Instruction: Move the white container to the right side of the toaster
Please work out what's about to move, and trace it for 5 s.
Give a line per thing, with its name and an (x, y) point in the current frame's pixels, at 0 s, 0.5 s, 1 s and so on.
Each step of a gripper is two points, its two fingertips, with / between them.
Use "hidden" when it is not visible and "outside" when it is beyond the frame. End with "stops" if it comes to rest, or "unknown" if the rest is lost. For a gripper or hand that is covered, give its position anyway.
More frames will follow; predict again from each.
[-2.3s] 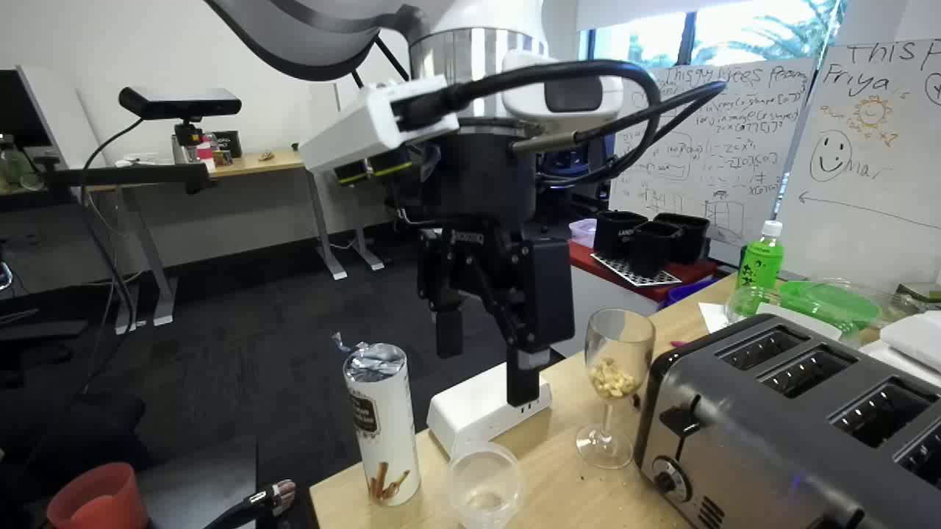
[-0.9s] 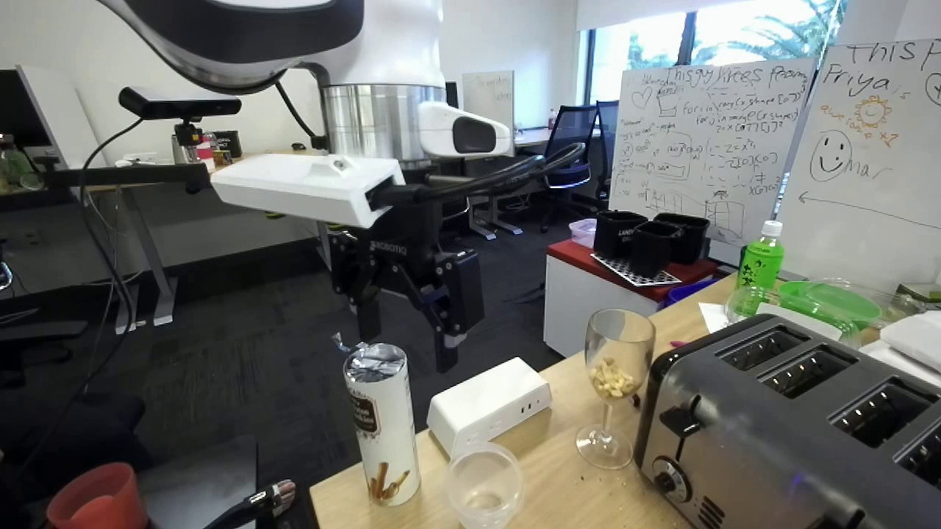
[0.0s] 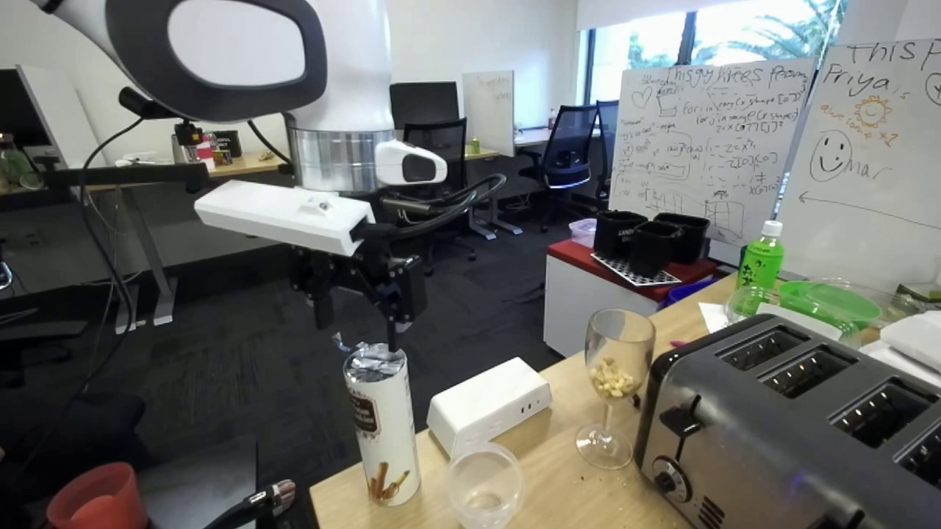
black robot gripper: (324, 328)/(394, 351) (311, 339)/(384, 359) (318, 350)/(392, 367) (325, 358)/(399, 371) (328, 355)/(401, 365) (336, 346)/(408, 349) (346, 368)/(419, 377) (352, 380)/(420, 393) (357, 385)/(419, 400) (362, 390)/(417, 407) (361, 386)/(412, 406)

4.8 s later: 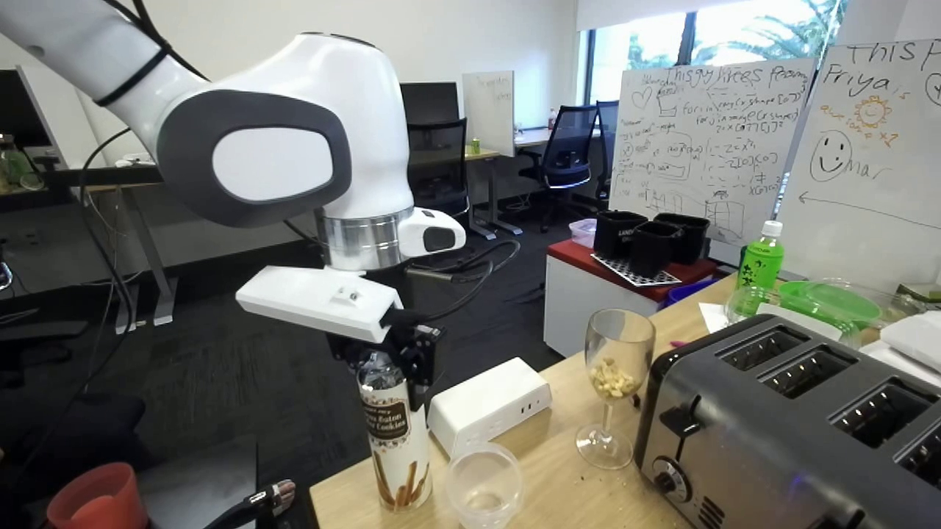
white cylindrical cookie container: (396, 432) (384, 425) (391, 407) (460, 425) (544, 453) (585, 468) (623, 472) (662, 477) (707, 485) (784, 507) hidden
black robot gripper: (365, 391)/(416, 410) (356, 377)/(406, 398) (359, 345)/(407, 369) (421, 356)/(470, 384) (507, 382)/(559, 418) (551, 402)/(606, 445) (590, 418)/(654, 467) (630, 434)/(703, 489) (685, 474)/(763, 528) (773, 526)/(861, 528) outside

